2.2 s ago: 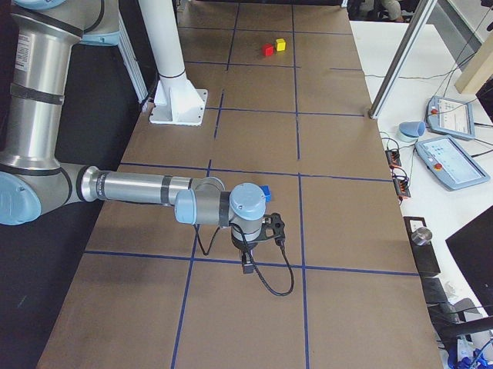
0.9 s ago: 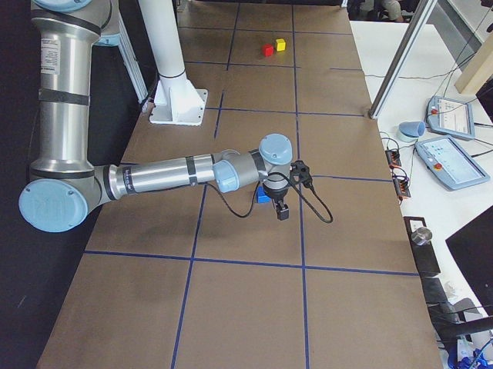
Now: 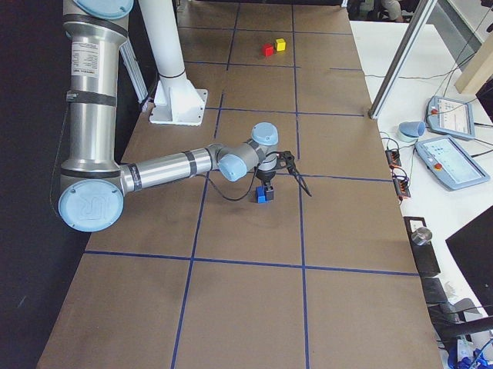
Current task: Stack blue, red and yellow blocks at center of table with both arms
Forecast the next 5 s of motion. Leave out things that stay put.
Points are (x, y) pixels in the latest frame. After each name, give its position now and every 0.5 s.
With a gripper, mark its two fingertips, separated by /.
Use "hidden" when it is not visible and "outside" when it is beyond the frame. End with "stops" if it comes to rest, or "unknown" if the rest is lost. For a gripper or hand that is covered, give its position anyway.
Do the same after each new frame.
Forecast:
blue block: (263, 194) (263, 194) (263, 195) (263, 187) (266, 157) (268, 126) (270, 102) (270, 104) stops
robot's left gripper: (265, 2)/(263, 8) (265, 2)/(263, 8) (265, 2)/(263, 8) (265, 2)/(263, 8) (265, 2)/(263, 8) (266, 2)/(264, 8) (265, 2)/(263, 8) (265, 3)/(263, 8) (265, 3)/(263, 8) (267, 2)/(265, 8) (277, 1)/(274, 7)
robot's right gripper: (263, 181)/(268, 199) (261, 183)/(267, 201) (258, 188)/(264, 205) (263, 188)/(266, 198) (273, 155)/(275, 165) (272, 113)/(272, 120) (270, 102)/(269, 108) (269, 105)/(269, 111) (273, 100)/(273, 109) (288, 94)/(289, 107) (306, 124)/(311, 140)

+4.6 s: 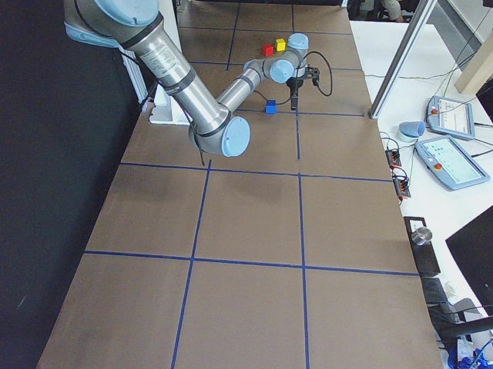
robot's left gripper: (268, 2)/(266, 8) (280, 1)/(277, 7) (286, 4)/(281, 9) (283, 23)/(275, 28) (278, 39)/(268, 43) (273, 46)/(263, 50) (272, 47)/(262, 52) (272, 49)/(262, 53) (271, 53)/(262, 57) (270, 55)/(264, 57) (276, 58)/(272, 62)
robot's right gripper: (293, 98)/(294, 111) (308, 135)/(315, 151) (290, 200)/(302, 221) (266, 225)/(273, 249) (267, 224)/(272, 249) stops

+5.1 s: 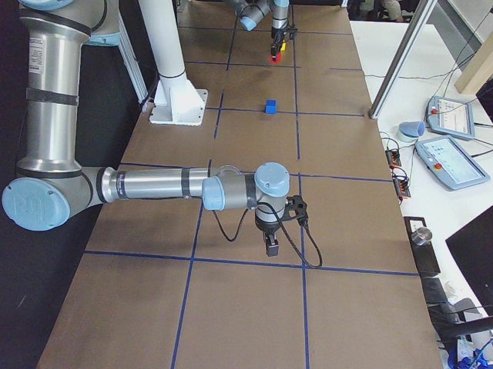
red block: (276, 56) (275, 75) (274, 94) (271, 97) stops
robot's left gripper: (277, 61)/(274, 65) (276, 79)/(275, 85) (277, 94)/(277, 101) (273, 98)/(273, 104) (272, 99)/(271, 105) (272, 97)/(271, 106) (277, 90)/(276, 100) (289, 66)/(285, 74) (294, 41)/(286, 47) (289, 35)/(278, 39) (285, 37)/(273, 41)

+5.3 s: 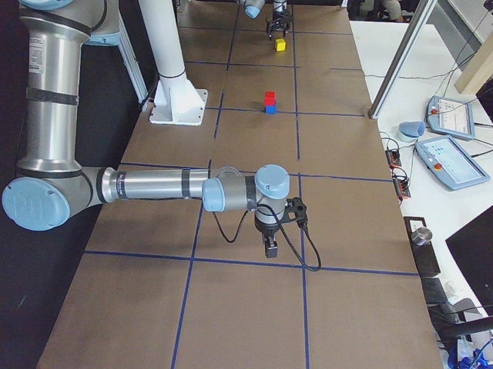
yellow block: (280, 45) (280, 45) (280, 45) (280, 45) (280, 45) (280, 45) (280, 46) (278, 46) (277, 52) (276, 60) (274, 68)
robot's left gripper: (283, 41)/(271, 44) (282, 44)/(270, 47) (285, 43)/(273, 45) (286, 41)/(274, 44) (286, 42)/(274, 45) (286, 44)/(275, 47) (284, 48)/(272, 50) (280, 51)/(273, 53) (283, 49)/(279, 52) (284, 53)/(283, 57) (272, 70)/(273, 76)

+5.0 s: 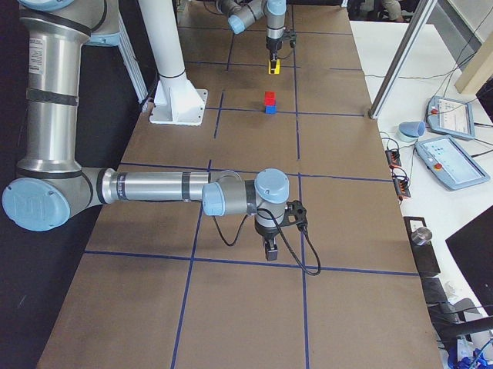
yellow block: (274, 67) (273, 77) (271, 86) (271, 90) stops
robot's left gripper: (273, 69)/(273, 74) (270, 85)/(271, 92) (269, 91)/(270, 97) (270, 91)/(270, 97) (272, 89)/(272, 96) (272, 90)/(272, 97) (272, 90)/(272, 97) (279, 77)/(279, 87) (288, 54)/(286, 63) (289, 21)/(284, 27) (273, 3)/(269, 8)

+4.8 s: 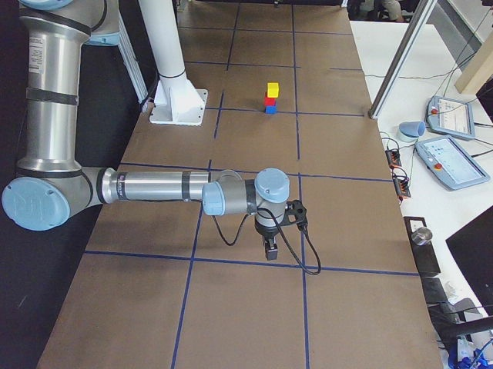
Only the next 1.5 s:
robot's left gripper: (281, 7)/(276, 13) (268, 1)/(265, 6) outside/(263, 5) outside/(263, 3)

